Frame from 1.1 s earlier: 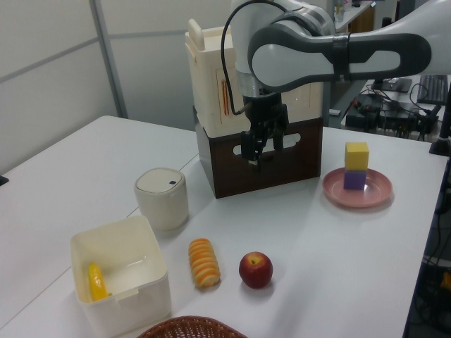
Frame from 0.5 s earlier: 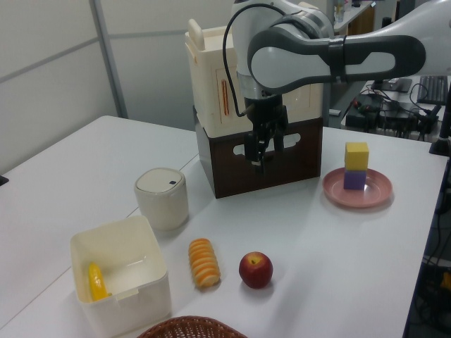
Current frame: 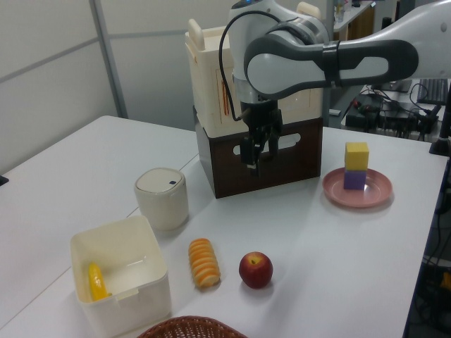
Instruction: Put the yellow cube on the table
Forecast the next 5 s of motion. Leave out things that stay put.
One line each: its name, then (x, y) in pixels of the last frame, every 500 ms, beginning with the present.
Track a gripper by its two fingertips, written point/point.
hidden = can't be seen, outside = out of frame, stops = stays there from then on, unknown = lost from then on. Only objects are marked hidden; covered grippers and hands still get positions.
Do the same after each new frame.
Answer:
yellow cube: (357, 156) (357, 156) (357, 156) (357, 156) (357, 156) (357, 156) (357, 156) (357, 156) (348, 153) (318, 153) (276, 176)
gripper: (273, 154)/(256, 174) (263, 164)/(243, 184) (256, 175)/(235, 195) (296, 132)/(281, 150) (354, 120)/(348, 135) (365, 127)/(364, 142) (363, 135)/(365, 150) (361, 145)/(363, 158) (358, 148)/(360, 157) (323, 143)/(323, 153) (281, 165)/(275, 177)

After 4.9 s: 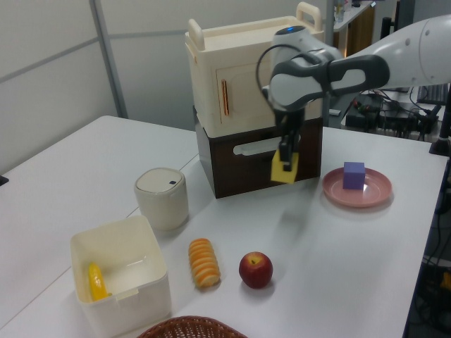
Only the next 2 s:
yellow cube: (285, 167) (255, 197) (236, 231) stops
gripper: (294, 158)/(289, 169) (263, 179)/(254, 194) (262, 181)/(249, 200) (249, 183)/(230, 205) (268, 167)/(247, 189)

